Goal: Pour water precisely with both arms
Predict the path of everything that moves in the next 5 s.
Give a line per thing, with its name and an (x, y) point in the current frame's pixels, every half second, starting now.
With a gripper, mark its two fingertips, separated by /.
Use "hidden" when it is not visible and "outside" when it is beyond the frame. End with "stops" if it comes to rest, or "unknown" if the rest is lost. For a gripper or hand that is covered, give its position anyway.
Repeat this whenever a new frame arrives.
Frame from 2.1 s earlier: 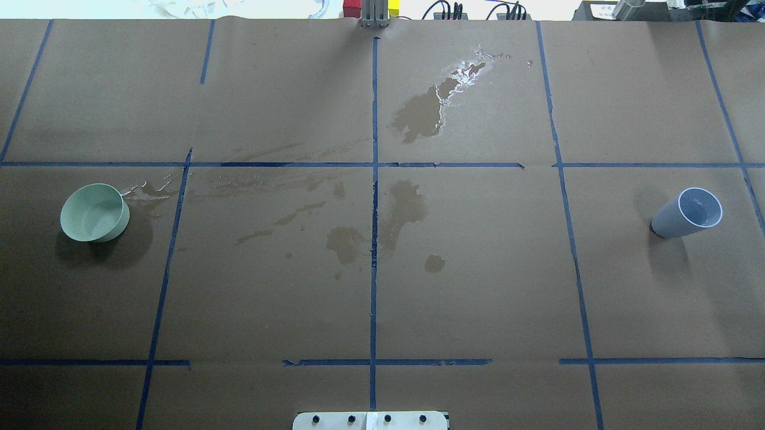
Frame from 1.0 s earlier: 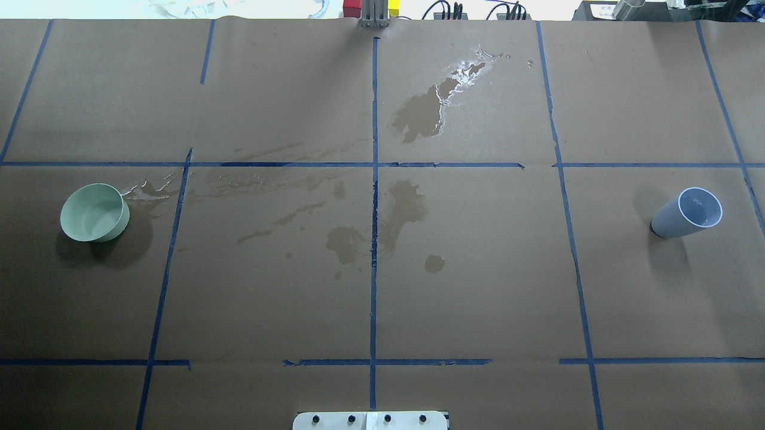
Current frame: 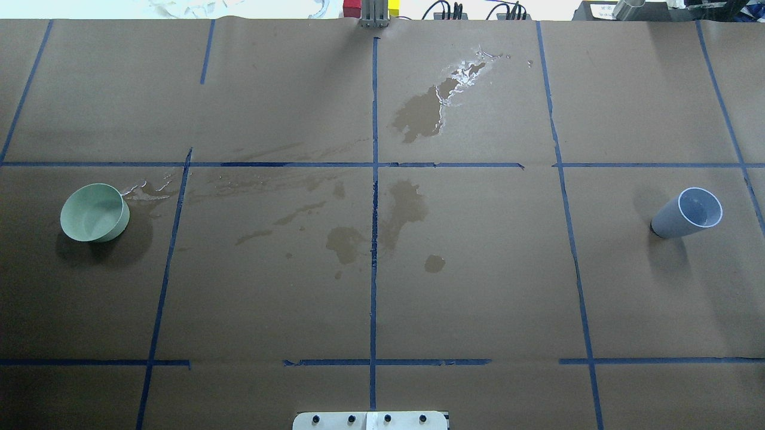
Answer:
mint green bowl: (94, 213) (94, 213) (94, 213) (94, 213) (94, 213) (96, 213) (99, 213) (104, 212) (165, 203) (226, 194) (310, 209)
robot's left gripper: outside outside outside outside/(16, 202) (27, 210)/(69, 201) (52, 217)/(92, 210) (58, 222)/(88, 217) (75, 219)/(78, 219) (114, 200)/(115, 199) (198, 199)/(199, 199) (283, 216)/(284, 216)

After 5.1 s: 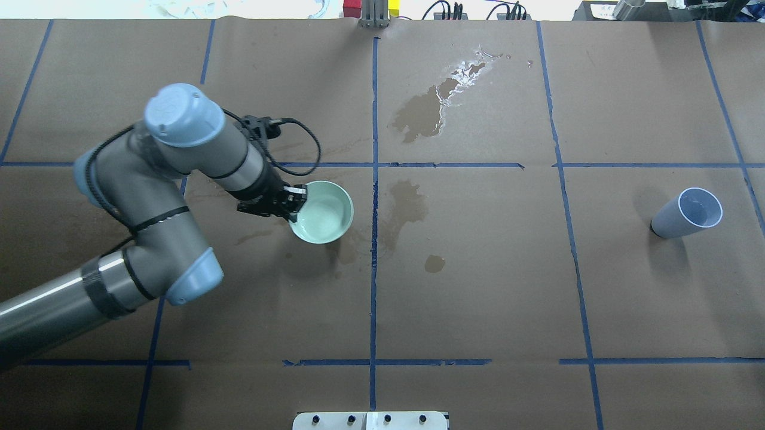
mint green bowl: (322, 211) (355, 213) (372, 214) stops
robot's left gripper: (291, 218)/(292, 218) (333, 220)/(334, 220) (343, 219)/(344, 219) (345, 223)/(348, 223) (334, 219)/(361, 217) (304, 196)/(341, 191) (275, 181)/(313, 175) (259, 178)/(299, 171) (243, 174)/(287, 167) (241, 171)/(286, 163) (240, 168)/(286, 161)
robot's right gripper: outside outside outside outside outside outside outside (740, 247)/outside (709, 252)/(748, 242) (699, 250)/(740, 243) (697, 242)/(741, 236)

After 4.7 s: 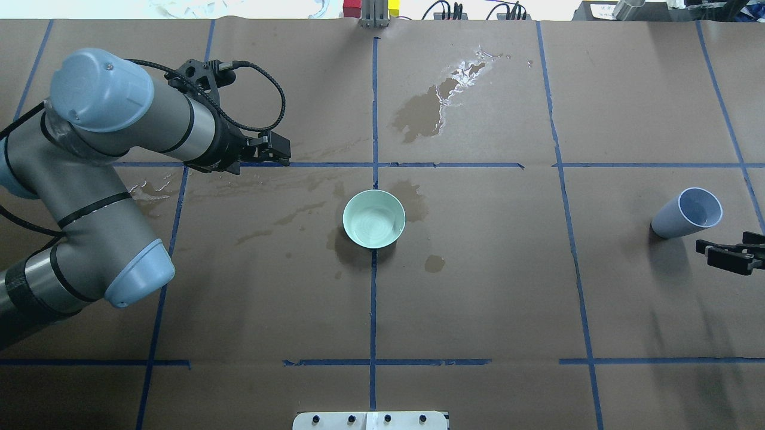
robot's right gripper: (698, 246)/(741, 239) (699, 242)/(744, 236) (698, 243)/(744, 236) (684, 243)/(729, 236) (677, 238)/(721, 232) (673, 234)/(717, 228) (667, 235)/(710, 229) (661, 235)/(704, 230) (666, 228)/(709, 223) (664, 219)/(708, 215) (665, 217)/(708, 213)

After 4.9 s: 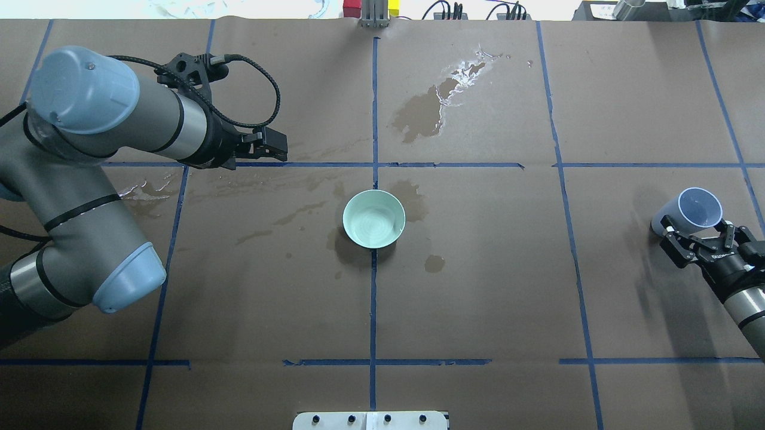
tall blue cup: (687, 213) (687, 213) (687, 213) (687, 212) (680, 206) (663, 192) (606, 189) (537, 190) (479, 190) (442, 191) (424, 193)
robot's left gripper: (236, 164)/(283, 156) (230, 167)/(277, 159) (229, 167)/(276, 159) (229, 167)/(276, 159) (229, 167)/(276, 159) (228, 167)/(275, 159) (224, 169)/(271, 161) (220, 172)/(267, 164) stops
robot's right gripper: (665, 217)/(708, 214) (665, 216)/(709, 213) (660, 211)/(703, 208) (660, 210)/(702, 207) (653, 201)/(689, 199) (638, 187)/(676, 181) (588, 175)/(625, 166) (528, 175)/(565, 164) (449, 185)/(490, 173) (419, 187)/(458, 173) (401, 188)/(438, 171)

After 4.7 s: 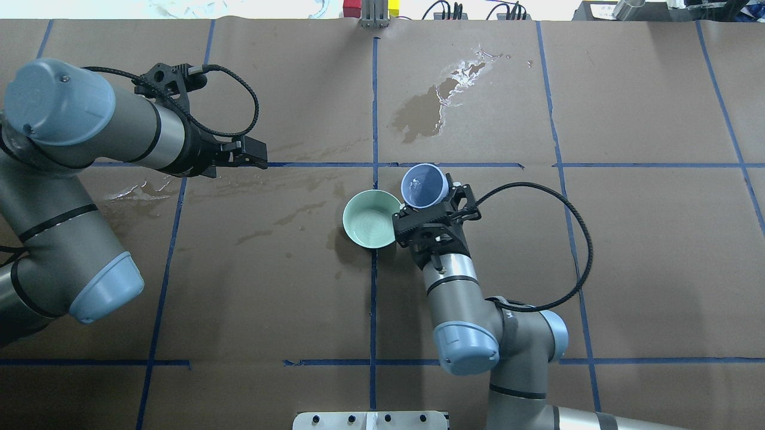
tall blue cup: (427, 191) (422, 195) (416, 198) (419, 199) (422, 199) (426, 199) (428, 199) (426, 199) (419, 198) (431, 199) (502, 203)
robot's right gripper: (409, 188)/(448, 172) (401, 190)/(436, 172) (402, 198)/(433, 177) (404, 201)/(431, 178) (407, 201)/(432, 177) (409, 201)/(432, 176) (412, 201)/(433, 175) (411, 200)/(431, 174) (400, 196)/(430, 173) (401, 195)/(442, 182) (459, 197)/(499, 190)

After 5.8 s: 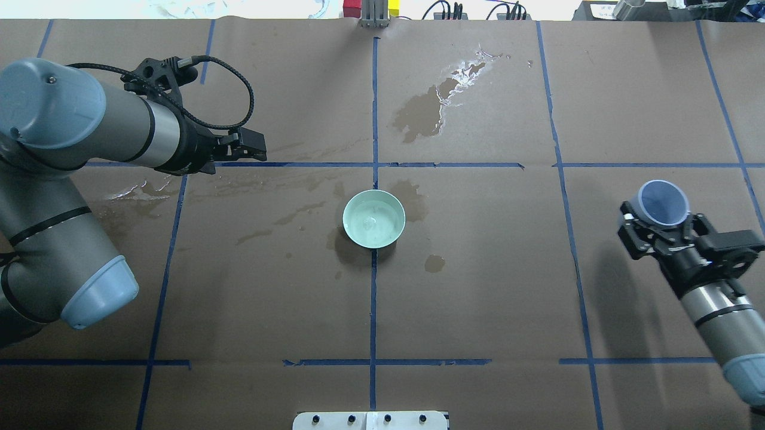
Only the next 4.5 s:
tall blue cup: (654, 208) (670, 210) (686, 212) (702, 214) (702, 214) (699, 215) (696, 215) stops
robot's right gripper: (626, 202)/(666, 199) (679, 205)/(719, 205) (674, 205)/(713, 206) (676, 207)/(714, 208) (672, 208)/(709, 209) (669, 207)/(706, 208) (669, 207)/(706, 208) (669, 211)/(709, 211) (669, 217)/(711, 217) (664, 225)/(706, 222)

